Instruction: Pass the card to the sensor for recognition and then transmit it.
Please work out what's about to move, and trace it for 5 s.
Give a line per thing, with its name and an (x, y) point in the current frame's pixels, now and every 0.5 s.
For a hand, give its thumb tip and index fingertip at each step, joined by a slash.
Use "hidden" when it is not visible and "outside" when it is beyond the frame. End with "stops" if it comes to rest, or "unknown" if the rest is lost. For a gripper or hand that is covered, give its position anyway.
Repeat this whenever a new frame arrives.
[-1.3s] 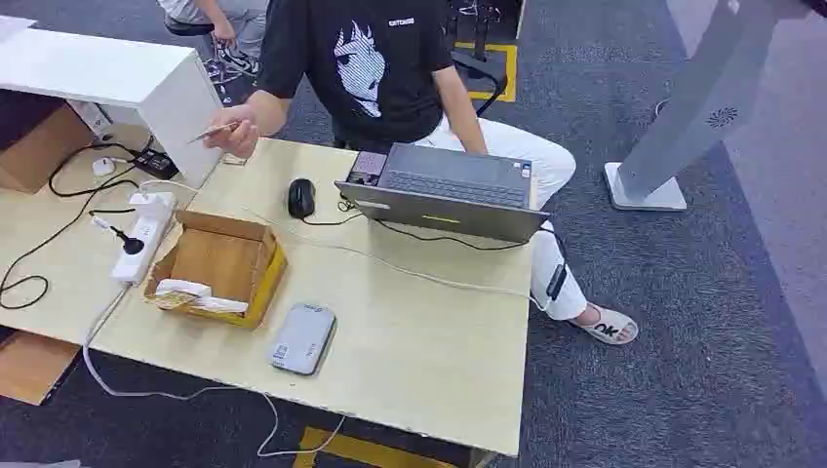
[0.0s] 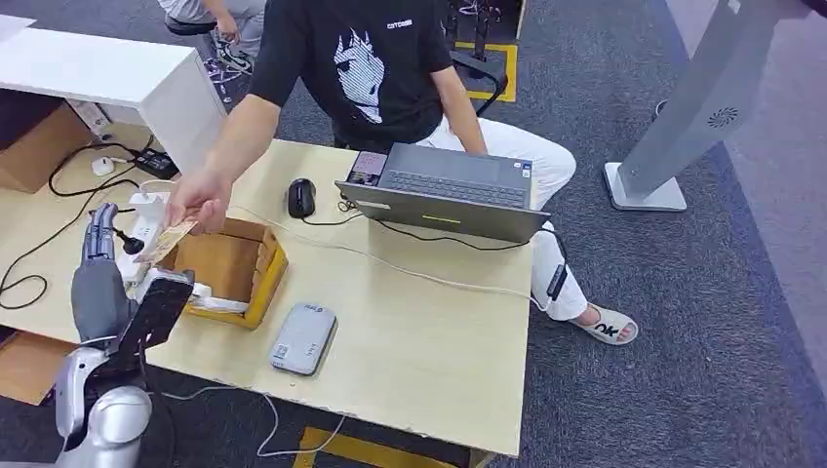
gold printed card: (168, 240) (188, 246) (208, 251) (227, 256) (233, 284) (232, 318) (233, 340) (240, 339) (251, 326) (256, 312) (262, 315)
robot hand: (140, 275)/(107, 212) (165, 270)/(140, 225) (191, 265)/(173, 238) (214, 262)/(202, 249) (230, 292)/(220, 277) (231, 321)/(226, 306) (233, 337)/(235, 325) (242, 336)/(244, 323) (251, 325)/(252, 310) (255, 312)/(256, 299) (262, 317)/(265, 303)
human hand on the left: (177, 217)/(168, 229) (210, 209)/(202, 221) (243, 201)/(235, 212) (264, 203)/(255, 215) (279, 193)/(263, 207) (297, 169)/(286, 181) (298, 168)/(293, 177) (301, 168)/(297, 177) (301, 169)/(300, 178) stops

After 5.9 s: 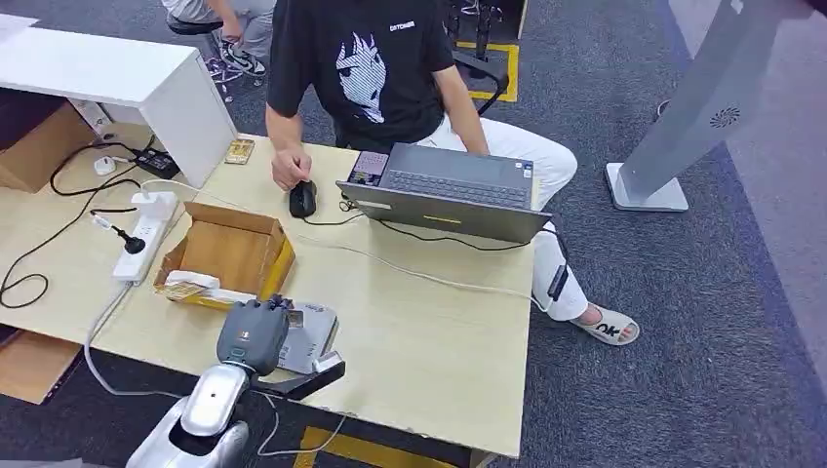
gold printed card: (283, 317) (289, 320) (296, 323) (302, 326) (247, 246) (235, 196) (224, 147) (249, 157) (267, 178) stops
robot hand: (282, 317)/(286, 303) (289, 319)/(292, 305) (295, 321)/(299, 307) (302, 323)/(305, 309) (242, 249)/(238, 234) (200, 233)/(195, 194) (159, 217)/(152, 153) (148, 220)/(135, 142) (164, 284)/(153, 204) (165, 330)/(159, 248) (152, 340)/(149, 259)
human hand on the left: (305, 172)/(306, 180) (306, 173)/(307, 181) (307, 174)/(308, 181) (308, 175)/(309, 182) (270, 162)/(244, 185) (246, 145)/(229, 164) (223, 129)/(213, 144) (244, 153)/(237, 162) (266, 183)/(252, 191) (267, 195)/(247, 205) (268, 206)/(245, 217)

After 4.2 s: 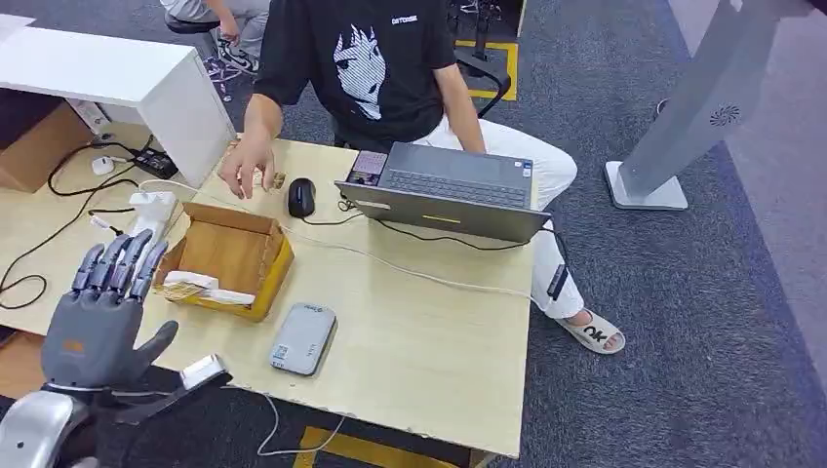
gold printed card: (178, 291) (178, 291) (178, 291) (178, 291) (178, 291) (178, 291) hidden hidden (229, 304) (229, 297) (214, 254)
robot hand: (173, 323)/(164, 242) (160, 334)/(155, 253) (147, 345)/(146, 263) (153, 345)/(155, 266) (171, 339)/(175, 263) (192, 331)/(200, 259) (212, 326)/(220, 262) (220, 315)/(225, 283) (228, 309)/(229, 287) (229, 299)/(230, 281) (210, 257)/(210, 239)
human hand on the left: (266, 189)/(248, 198) (267, 200)/(246, 210) (268, 210)/(244, 221) (269, 215)/(243, 226) (269, 215)/(244, 226) (266, 217)/(241, 229) (257, 226)/(233, 238) (257, 226)/(233, 238) (257, 226)/(234, 238) (257, 226)/(234, 238) (225, 212)/(188, 218)

